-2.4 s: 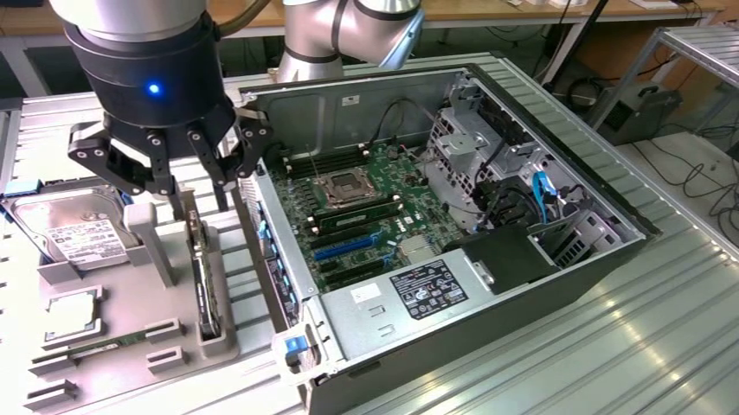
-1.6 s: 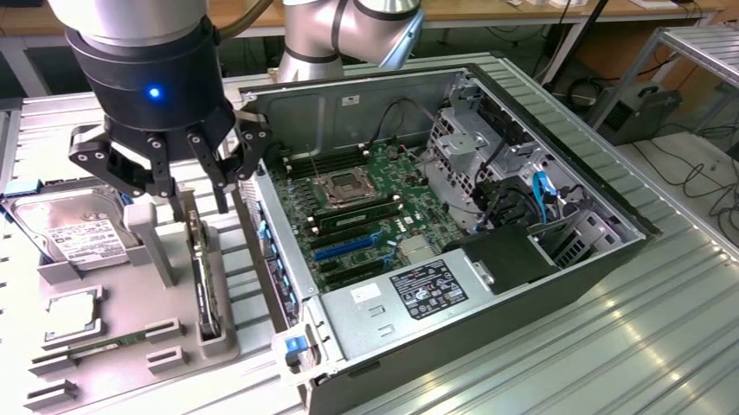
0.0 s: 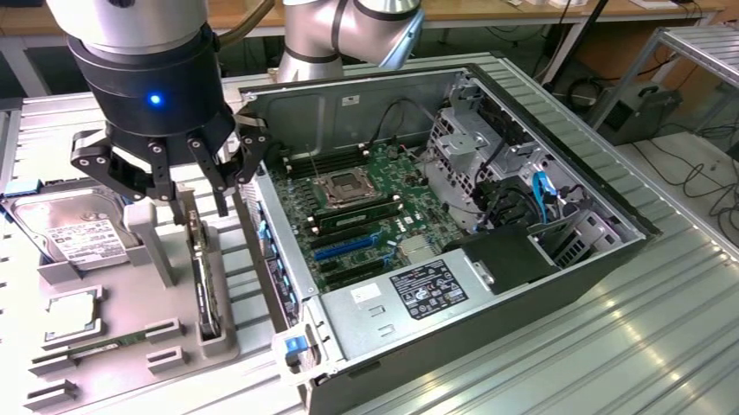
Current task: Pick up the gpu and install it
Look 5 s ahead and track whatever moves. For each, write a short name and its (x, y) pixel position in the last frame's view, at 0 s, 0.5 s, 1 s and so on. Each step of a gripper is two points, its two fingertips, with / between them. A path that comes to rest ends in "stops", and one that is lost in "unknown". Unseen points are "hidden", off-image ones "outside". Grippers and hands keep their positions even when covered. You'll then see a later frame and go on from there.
gripper: (222, 207)/(184, 214) (222, 208)/(185, 215) (222, 209)/(185, 216) (221, 210)/(184, 217) (222, 216)/(186, 223) (223, 222)/(188, 229) (218, 231)/(183, 238) (217, 232)/(182, 239) stops

